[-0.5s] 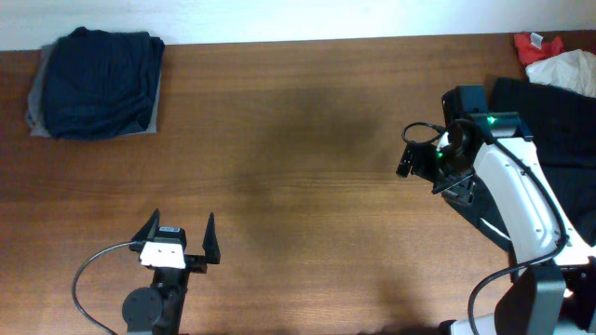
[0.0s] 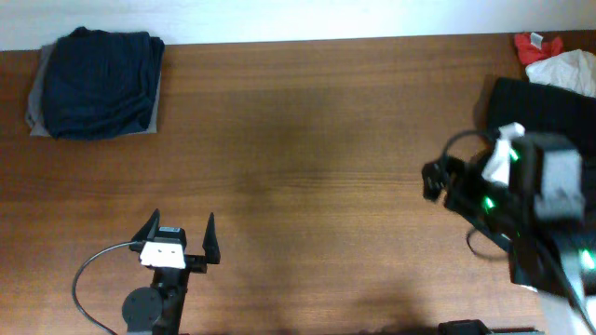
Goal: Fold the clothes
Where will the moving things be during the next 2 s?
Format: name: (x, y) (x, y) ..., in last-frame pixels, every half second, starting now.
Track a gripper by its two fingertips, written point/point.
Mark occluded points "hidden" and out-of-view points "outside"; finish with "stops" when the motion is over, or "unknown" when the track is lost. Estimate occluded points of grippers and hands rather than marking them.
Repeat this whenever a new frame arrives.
robot's right gripper: (427, 171)/(474, 189) (418, 218)/(462, 216) (402, 206)/(443, 195) (408, 206)/(453, 200) (408, 206)/(453, 200)

